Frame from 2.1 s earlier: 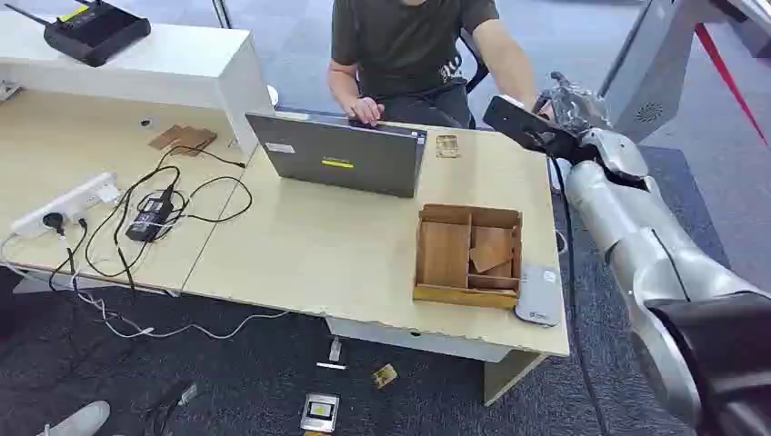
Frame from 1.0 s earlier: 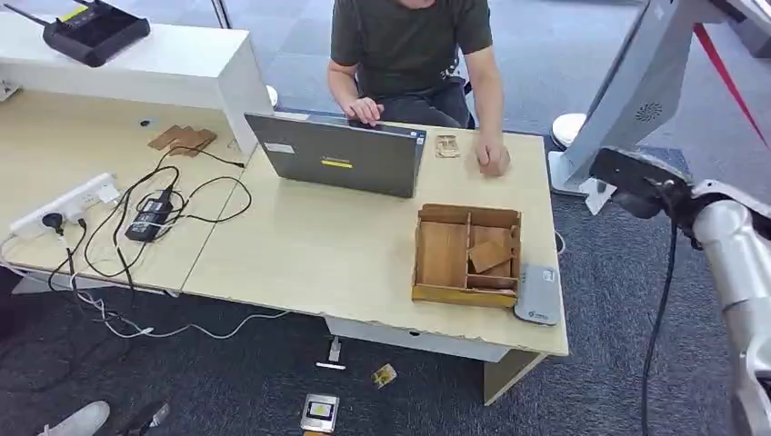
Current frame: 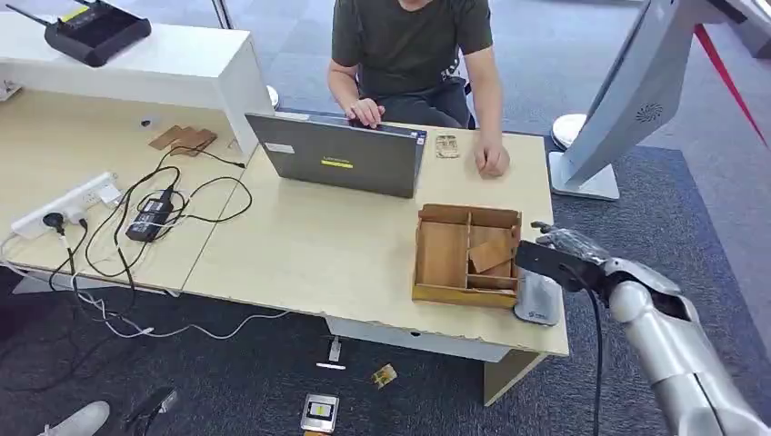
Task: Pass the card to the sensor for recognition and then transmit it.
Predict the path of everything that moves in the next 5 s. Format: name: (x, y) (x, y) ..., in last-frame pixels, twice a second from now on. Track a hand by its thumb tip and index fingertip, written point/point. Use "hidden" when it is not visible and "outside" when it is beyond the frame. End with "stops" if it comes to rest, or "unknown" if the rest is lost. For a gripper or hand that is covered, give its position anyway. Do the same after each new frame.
white card: hidden hidden hidden hidden hidden (512, 124) (493, 123) (481, 134) (482, 148) stops
robot hand: (538, 261)/(532, 248) (532, 263)/(529, 251) (525, 265)/(525, 253) (553, 229)/(553, 213) (572, 79)/(570, 58) (518, 128)/(520, 112) (515, 129)/(535, 81) (561, 113)/(607, 29) (611, 129)/(671, 46) (612, 215)/(677, 140) (574, 297)/(619, 224)
human hand on the right: (479, 163)/(485, 172) (479, 163)/(485, 172) (479, 163)/(485, 171) (479, 163)/(485, 171) (476, 106)/(507, 139) (467, 104)/(496, 151) (473, 118)/(486, 144) (470, 131)/(486, 147) (472, 140)/(487, 161) (470, 143)/(486, 162) (466, 145)/(484, 163)

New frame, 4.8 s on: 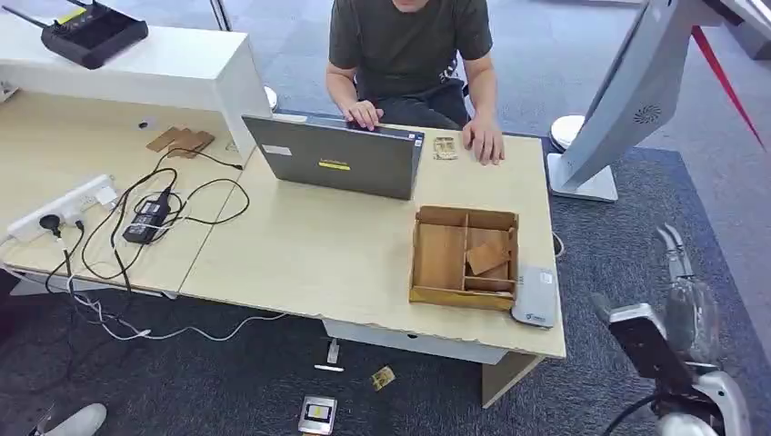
tan patterned card: hidden hidden hidden hidden hidden hidden hidden (487, 195) (462, 155) (450, 137) (464, 113)
robot hand: (595, 297)/(660, 229) (538, 300)/(556, 224) (502, 314)/(503, 242) (481, 321)/(475, 252) (479, 319)/(475, 255) (480, 304)/(480, 272) (475, 292)/(476, 279) (497, 202)/(488, 195) (475, 146)/(469, 136) (459, 136)/(463, 121) (505, 138)/(557, 85)
human hand on the right: (466, 145)/(483, 163) (466, 145)/(484, 163) (466, 145)/(484, 163) (466, 145)/(484, 163) (466, 145)/(484, 163) (466, 145)/(484, 163) (466, 145)/(484, 163) (466, 140)/(481, 159) (443, 105)/(452, 124) (443, 111)/(446, 144) (461, 106)/(461, 120)

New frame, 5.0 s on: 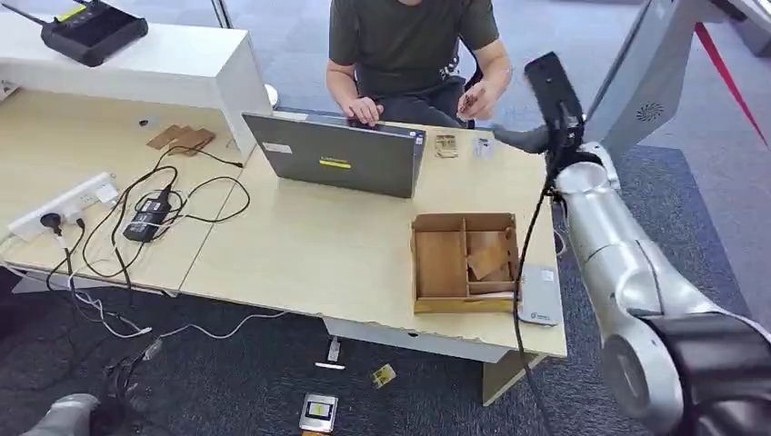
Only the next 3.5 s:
tan patterned card: (465, 111) (454, 145) (452, 145) (450, 145) (455, 139) (469, 123) (486, 173) (500, 261)
robot hand: (493, 130)/(542, 75) (683, 252)/(766, 232) outside outside outside outside outside outside
human hand on the right: (461, 104)/(461, 118) (453, 139)/(459, 149) (450, 139)/(457, 150) (447, 139)/(455, 150) (453, 133)/(459, 144) (471, 116)/(471, 129) (491, 160)/(492, 174) (505, 242)/(513, 255)

